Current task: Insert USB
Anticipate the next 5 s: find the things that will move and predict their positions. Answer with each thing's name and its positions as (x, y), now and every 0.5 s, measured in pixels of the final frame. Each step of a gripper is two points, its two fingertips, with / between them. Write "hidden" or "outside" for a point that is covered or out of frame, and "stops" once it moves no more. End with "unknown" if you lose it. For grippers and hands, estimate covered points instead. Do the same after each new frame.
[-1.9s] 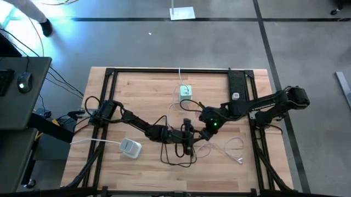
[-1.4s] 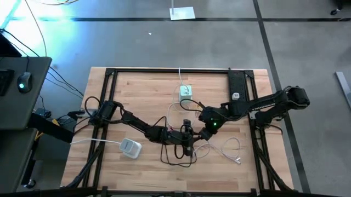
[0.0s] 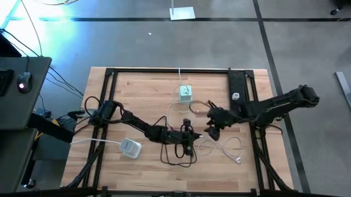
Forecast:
white USB cable: (220, 148) (219, 149) (218, 150) (218, 150) (218, 150) (218, 151) (218, 151) (218, 152) (218, 152) (217, 154) (217, 155)
robot's left gripper: (202, 136)/(202, 136) (196, 143)/(196, 143) (194, 145)/(194, 145) (194, 148)/(194, 148) (194, 149)/(194, 149) (194, 149)/(194, 149) (194, 149)/(194, 149) (194, 149)/(194, 149) (194, 149)/(194, 149) (188, 141)/(188, 142) (188, 134)/(188, 135)
robot's right gripper: (205, 131)/(207, 126) (203, 142)/(203, 135) (201, 146)/(199, 140) (196, 148)/(195, 143) (195, 148)/(193, 144) (195, 149)/(194, 146) (194, 148)/(193, 145) (194, 146)/(193, 144) (193, 146)/(193, 145) (200, 139)/(200, 139) (212, 128)/(212, 128)

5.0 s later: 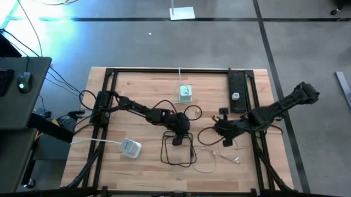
white USB cable: (217, 155) (217, 155) (217, 155) (217, 155) (217, 155) (217, 155) (219, 152) (220, 148) (220, 146) (221, 145) (223, 143)
robot's left gripper: (188, 134)/(188, 135) (188, 135)/(188, 136) (189, 135)/(189, 136) (189, 135)/(189, 137) (190, 135)/(189, 137) (189, 137)/(189, 138) (195, 142)/(195, 143) (203, 142)/(202, 143) (213, 132)/(212, 138) (215, 133)/(214, 136) (214, 130)/(214, 130)
robot's right gripper: (212, 128)/(212, 128) (217, 159)/(215, 156) (216, 157)/(212, 153) (215, 154)/(211, 152) (212, 154)/(210, 154) (206, 152)/(206, 152) (210, 148)/(210, 148) (217, 137)/(217, 137) (214, 135)/(214, 135) (213, 135)/(213, 135) (213, 132)/(213, 132)

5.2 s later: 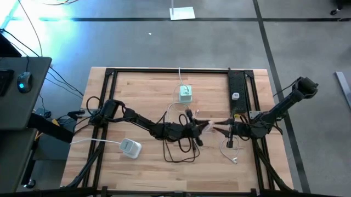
white USB cable: (223, 142) (224, 140) (225, 138) (225, 138) (225, 138) (224, 137) (224, 129) (224, 121) (224, 117) stops
robot's left gripper: (211, 121)/(211, 121) (206, 112)/(206, 112) (205, 110)/(205, 110) (204, 110)/(204, 110) (204, 110)/(204, 110) (204, 110)/(204, 110) (202, 110)/(202, 111) (195, 107)/(195, 108) (178, 110)/(179, 111) (175, 112)/(175, 113) (175, 113)/(175, 114)
robot's right gripper: (213, 128)/(213, 125) (210, 121)/(213, 114) (203, 113)/(207, 107) (202, 111)/(204, 108) (202, 111)/(204, 109) (202, 111)/(204, 109) (208, 107)/(208, 107) (226, 99)/(226, 99) (234, 96)/(234, 96) (235, 92)/(235, 92) (237, 93)/(237, 93)

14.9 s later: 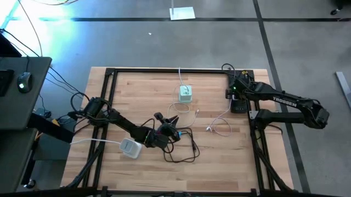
white USB cable: (222, 120) (222, 120) (221, 119) (218, 119) (216, 120) (214, 120) (214, 121) (213, 124) (214, 131) (217, 139) (222, 149)
robot's left gripper: (178, 116)/(178, 116) (178, 116)/(178, 117) (178, 116)/(178, 117) (183, 114)/(185, 117) (197, 105)/(199, 111) (199, 103)/(201, 107) (200, 107)/(200, 107) (196, 109)/(196, 110) (192, 121)/(192, 121) (195, 129)/(195, 130) (195, 129)/(195, 129)
robot's right gripper: (236, 95)/(236, 95) (237, 95)/(237, 95) (234, 88)/(234, 88) (205, 100)/(205, 100) (199, 106)/(199, 106) (198, 105)/(198, 105) (198, 106)/(199, 106) (204, 114)/(205, 109) (206, 128)/(204, 125) (198, 130)/(196, 128) (196, 128)/(195, 127)

